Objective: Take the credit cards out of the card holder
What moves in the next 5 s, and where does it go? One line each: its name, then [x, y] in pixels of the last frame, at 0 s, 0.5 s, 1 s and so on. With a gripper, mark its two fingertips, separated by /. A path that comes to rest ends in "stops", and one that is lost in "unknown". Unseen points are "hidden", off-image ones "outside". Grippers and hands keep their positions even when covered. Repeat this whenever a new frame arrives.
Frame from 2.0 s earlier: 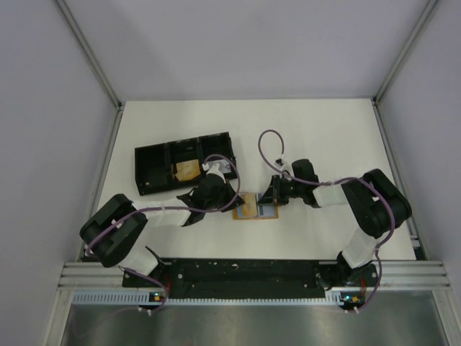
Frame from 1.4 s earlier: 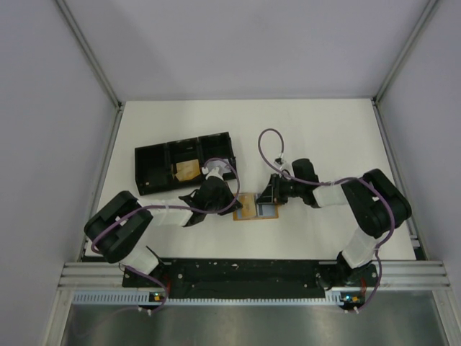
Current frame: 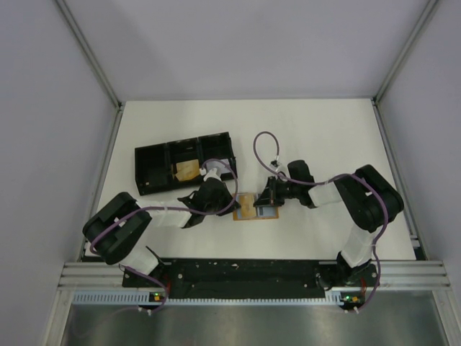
robot's left gripper: [239, 205]/[239, 205] [239, 206]/[239, 206] [239, 207]/[241, 206] [236, 205]/[240, 203] [238, 205]/[242, 204] [240, 204]/[245, 202] [241, 207]/[242, 206] [241, 207]/[241, 207] [239, 206]/[239, 206] [239, 207]/[246, 203] [242, 206]/[249, 202]

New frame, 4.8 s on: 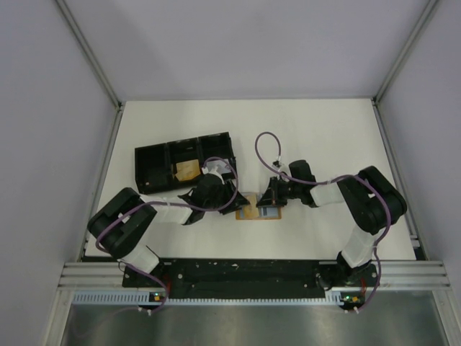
robot's left gripper: [241, 206]/[249, 202] [243, 207]/[245, 206] [241, 208]/[241, 208] [244, 208]/[244, 208] [243, 208]/[243, 208] [237, 209]/[237, 209] [239, 209]/[239, 209] [239, 209]/[239, 209] [239, 209]/[239, 209] [239, 210]/[241, 208] [241, 209]/[245, 206]

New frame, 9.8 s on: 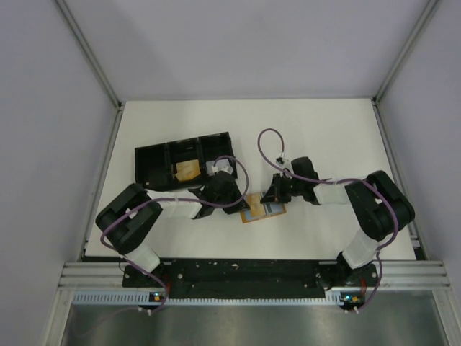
gold credit card: [256, 205] [257, 205] [257, 205] [257, 205] [259, 205] [260, 204] [265, 202] [273, 198] [269, 199] [265, 201] [262, 204]
robot's left gripper: [249, 207]/[249, 207] [250, 208]/[250, 208] [250, 208]/[250, 208] [250, 208]/[250, 208] [250, 208]/[250, 208] [250, 208]/[250, 208] [250, 208]/[250, 208] [241, 208]/[248, 206] [239, 182]/[251, 194] [257, 175]/[257, 197] [259, 190]/[257, 201]
robot's right gripper: [261, 201]/[261, 201] [262, 202]/[263, 203] [263, 203]/[263, 203] [262, 202]/[262, 202] [266, 202]/[266, 202] [263, 201]/[264, 201] [270, 199]/[270, 199] [282, 192]/[282, 192] [277, 192]/[277, 192] [266, 201]/[266, 201] [265, 202]/[265, 202]

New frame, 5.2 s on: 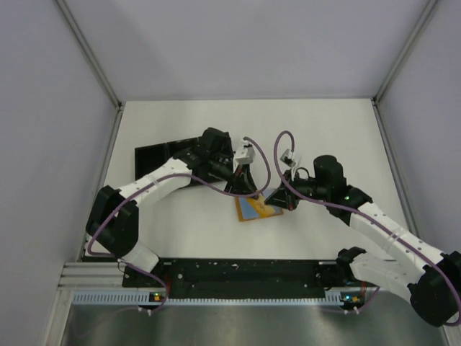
gold credit card: [260, 205] [229, 181] [208, 170] [194, 169] [188, 169] stops
robot's left gripper: [259, 195]/[258, 197] [243, 184]/[243, 184] [182, 153]/[182, 153] [182, 159]/[182, 159] [185, 156]/[186, 155] [169, 150]/[182, 145] [225, 183]/[237, 184] [252, 208]/[258, 209] [249, 215]/[253, 215] stops
robot's right gripper: [264, 202]/[264, 202] [263, 200]/[273, 188] [268, 193]/[285, 182] [269, 193]/[287, 183] [269, 193]/[287, 183] [270, 194]/[288, 184] [270, 200]/[284, 196] [268, 202]/[278, 201] [267, 203]/[275, 202] stops

